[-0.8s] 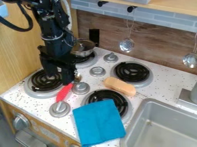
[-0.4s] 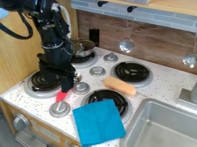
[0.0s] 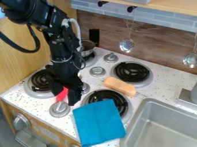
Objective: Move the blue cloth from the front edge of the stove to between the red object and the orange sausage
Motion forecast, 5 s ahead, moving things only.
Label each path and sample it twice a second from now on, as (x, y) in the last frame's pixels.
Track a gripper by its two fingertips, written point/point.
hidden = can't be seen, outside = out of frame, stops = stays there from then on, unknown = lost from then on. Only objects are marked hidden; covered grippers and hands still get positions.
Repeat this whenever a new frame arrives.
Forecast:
blue cloth: (99, 122) (99, 122) (99, 122) (99, 122) (95, 123) (91, 123) (88, 116) (86, 110) (87, 104) (92, 93) (93, 85)
black robot gripper: (57, 95)/(71, 105) (69, 106)/(84, 117) (76, 115)/(92, 127) (76, 122)/(91, 134) (73, 131)/(80, 136) (69, 129)/(71, 131) (69, 113)/(72, 115) (72, 103)/(75, 104) (76, 96)/(79, 97) (82, 85)/(85, 86) (87, 77)/(90, 78)

